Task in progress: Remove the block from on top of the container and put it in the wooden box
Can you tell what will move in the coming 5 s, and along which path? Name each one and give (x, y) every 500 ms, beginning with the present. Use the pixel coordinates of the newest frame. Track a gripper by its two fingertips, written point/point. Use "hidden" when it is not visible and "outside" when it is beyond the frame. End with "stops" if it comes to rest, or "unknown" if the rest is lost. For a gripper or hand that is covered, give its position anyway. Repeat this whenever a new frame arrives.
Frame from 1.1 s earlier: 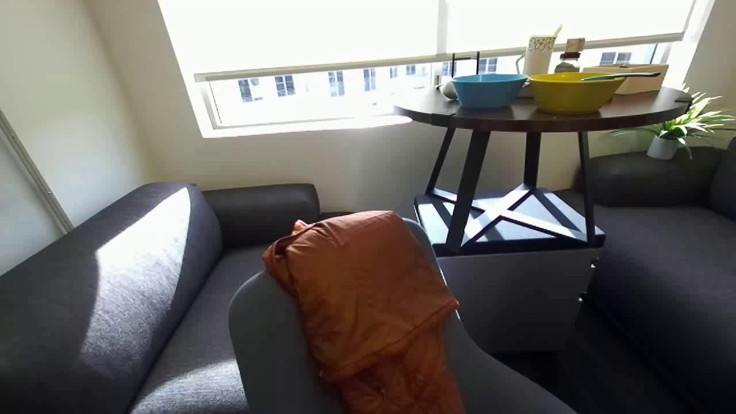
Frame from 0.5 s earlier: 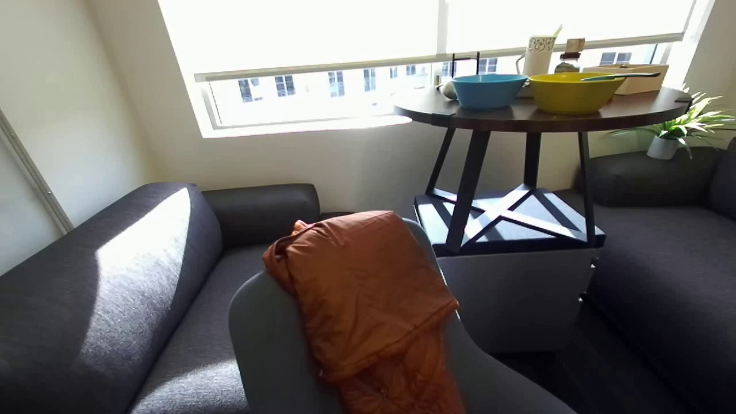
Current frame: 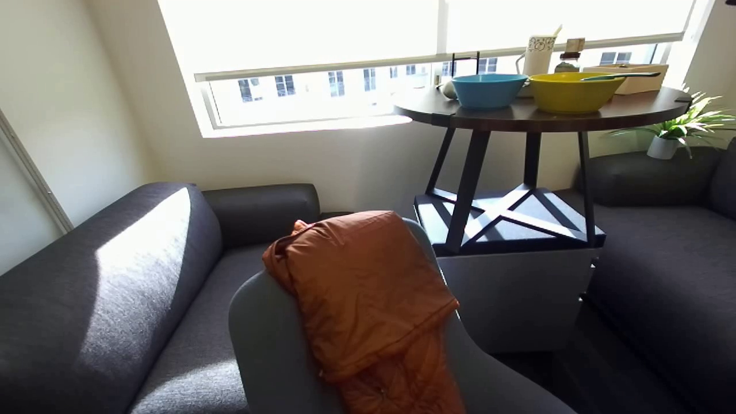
small wooden block: (575, 46) (575, 46) (575, 46) (575, 46) (575, 46) (575, 46) (575, 46) (575, 46) (576, 45) (577, 43) (596, 28)
gripper: outside/(733, 8) (682, 16)/(644, 7) (659, 12)/(617, 8) (656, 7)/(615, 3) outside/(595, 2) (595, 26)/(564, 34) (602, 37)/(575, 45) (591, 39)/(570, 42) (584, 42)/(564, 45) (578, 46)/(568, 47) (605, 27)/(593, 29)

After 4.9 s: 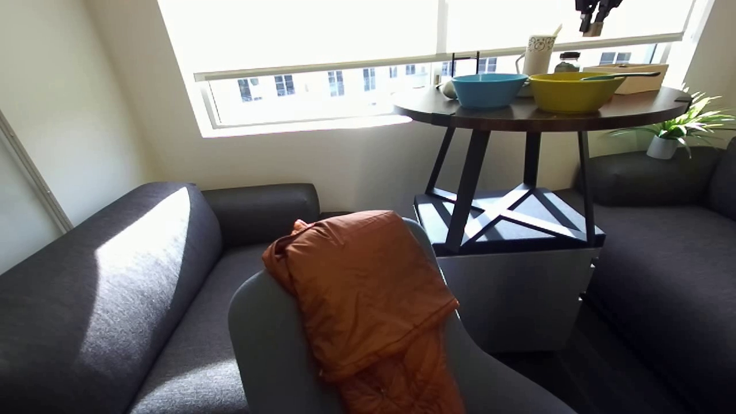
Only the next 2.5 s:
small wooden block: (592, 29) (615, 24) (619, 46) (622, 50) (618, 41) (614, 41)
gripper: (597, 31)/(586, 33) (618, 25)/(606, 26) (624, 48)/(610, 48) (626, 56)/(613, 55) (623, 37)/(611, 37) (618, 45)/(605, 47)

